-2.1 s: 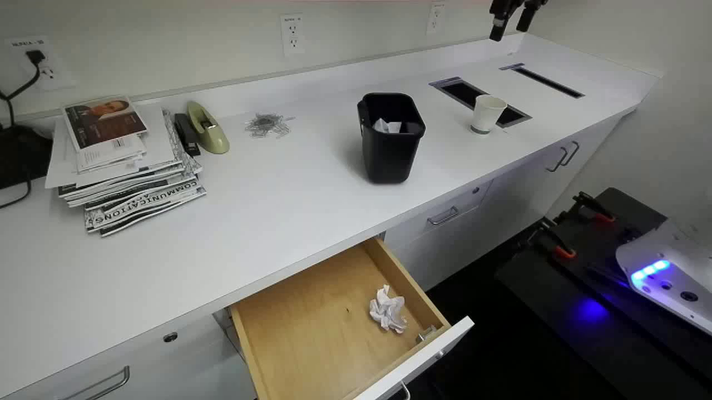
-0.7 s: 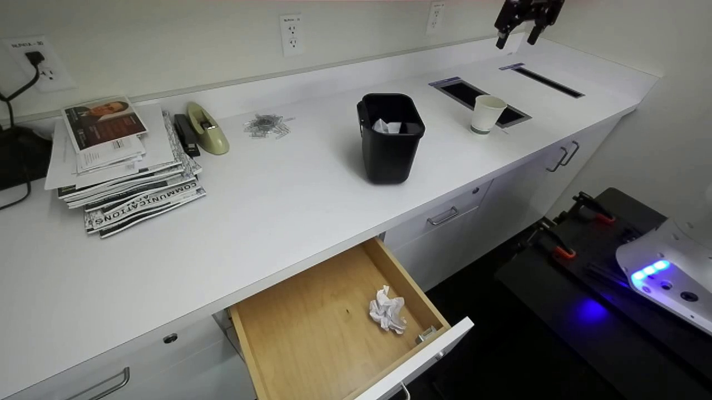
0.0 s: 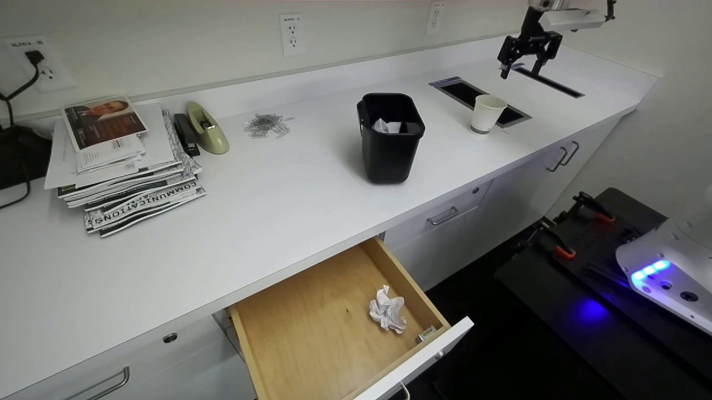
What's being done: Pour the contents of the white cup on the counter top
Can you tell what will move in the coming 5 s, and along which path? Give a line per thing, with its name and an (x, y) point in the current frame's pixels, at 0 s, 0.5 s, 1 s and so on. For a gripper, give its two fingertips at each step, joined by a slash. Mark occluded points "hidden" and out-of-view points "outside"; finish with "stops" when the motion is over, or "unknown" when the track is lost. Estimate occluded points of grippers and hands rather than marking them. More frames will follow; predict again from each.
white paper cup: (487, 114) (487, 114) (487, 114) (487, 114) (490, 114) (515, 101) (548, 82) (579, 68) (597, 69) stops
gripper: (532, 75)/(504, 78) (525, 90)/(499, 92) (521, 100)/(495, 101) (515, 107)/(499, 108) (506, 107)/(504, 107) (503, 96)/(502, 96) (546, 61)/(545, 61) (601, 56)/(600, 57) (613, 56)/(611, 57) stops

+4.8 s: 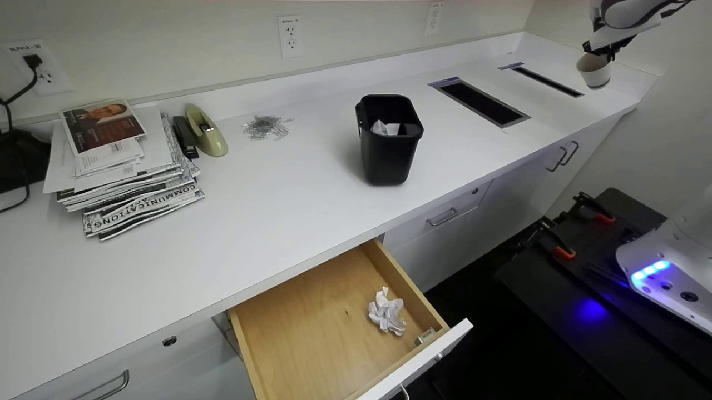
white paper cup: (594, 70) (593, 69) (585, 73) (578, 76) stops
gripper: (610, 59)/(609, 59) (607, 60)/(605, 61) (591, 67)/(590, 67) (585, 69)/(584, 70) (586, 71)/(585, 72) (587, 73)/(586, 73) (585, 71)/(584, 72) (580, 71)/(579, 72) stops

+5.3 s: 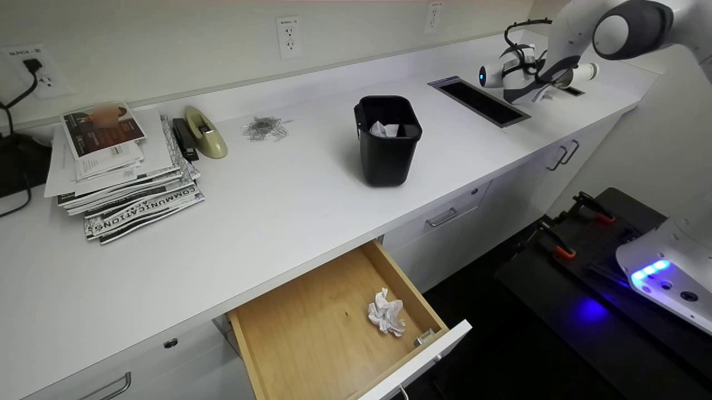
white paper cup: (577, 73) (575, 71) (575, 69) (574, 67) (577, 61) (580, 60) (582, 58) (583, 57) (572, 64) (559, 67) (546, 71)
gripper: (575, 67)/(575, 68) (574, 65)/(573, 66) (572, 63)/(572, 64) (572, 62)/(571, 63) (576, 53)/(575, 54) (583, 45)/(582, 46) (589, 41)/(588, 42) (592, 49)/(591, 50) (587, 53)/(586, 54) (574, 55)/(572, 56) (560, 65)/(559, 65)

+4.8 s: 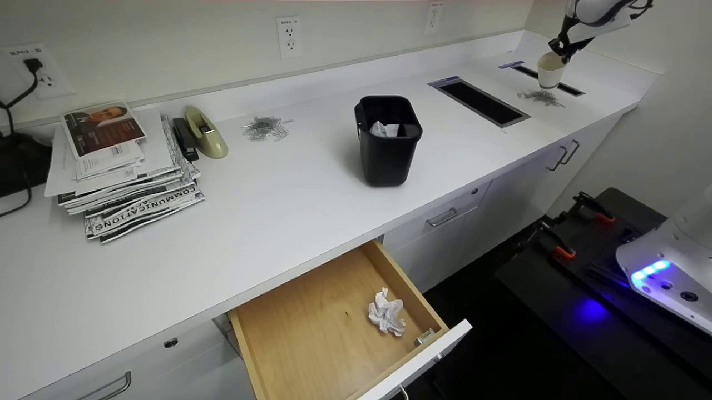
white paper cup: (551, 70) (540, 73) (536, 75) (524, 79) (515, 74) (511, 77) stops
gripper: (565, 61)/(564, 62) (555, 65)/(554, 65) (554, 66)/(553, 66) (538, 73)/(537, 73) (530, 69)/(529, 68) (525, 70)/(524, 70) (522, 72)/(521, 72) (528, 71)/(514, 70) (535, 66)/(511, 64) (536, 57)/(513, 54) (541, 49)/(518, 46)

